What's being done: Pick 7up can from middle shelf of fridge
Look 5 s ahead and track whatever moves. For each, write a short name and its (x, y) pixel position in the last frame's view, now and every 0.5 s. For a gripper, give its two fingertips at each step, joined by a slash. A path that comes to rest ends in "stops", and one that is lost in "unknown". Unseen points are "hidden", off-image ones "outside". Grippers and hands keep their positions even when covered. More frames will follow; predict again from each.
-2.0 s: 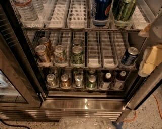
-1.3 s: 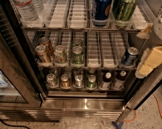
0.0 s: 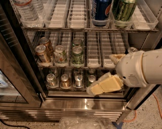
robot gripper with yellow fingers: (87, 91)/(110, 56) (83, 95)/(107, 60) (78, 99)/(105, 64) (78, 88)/(108, 61) (91, 67)/(126, 51) (96, 68)/(131, 52) (94, 68)/(129, 52) (91, 77)/(126, 59) (80, 88)/(115, 66) stops

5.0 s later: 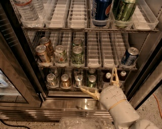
robot gripper with yellow fingers: (79, 87)/(114, 66) (71, 82)/(108, 67) (61, 76)/(98, 64) (59, 77)/(96, 64) (51, 80)/(89, 64) (43, 82)/(81, 66) (41, 82)/(78, 67) (49, 80)/(83, 66) (52, 77)/(79, 66) (58, 73)/(73, 67) (58, 72)/(73, 65)

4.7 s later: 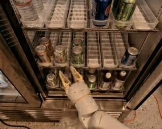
white and green 7up can: (60, 55) (60, 55) (60, 55) (60, 55) (60, 55) (60, 55) (60, 55) (60, 55) (59, 55) (57, 54) (57, 54)
robot gripper with yellow fingers: (60, 71)/(71, 67) (57, 72)/(74, 65) (54, 72)/(76, 63) (52, 71)/(77, 60) (51, 67)/(71, 58) (49, 67)/(69, 57) (47, 67)/(68, 55) (46, 66)/(68, 53) (48, 64)/(67, 53) (50, 61)/(65, 53) (48, 63)/(65, 53)

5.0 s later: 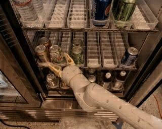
white and green 7up can: (57, 54) (59, 55) (60, 55) (60, 55) (59, 54) (59, 54) (59, 55) (59, 54) (59, 53) (59, 50) (59, 47)
robot gripper with yellow fingers: (48, 63)/(65, 53) (44, 67)/(68, 53) (43, 66)/(69, 52) (43, 63)/(68, 50) (45, 59)/(67, 49) (48, 57)/(66, 49) (50, 55)/(65, 49) (51, 54)/(65, 49) (51, 54)/(65, 47) (50, 53)/(65, 44) (50, 51)/(64, 40)

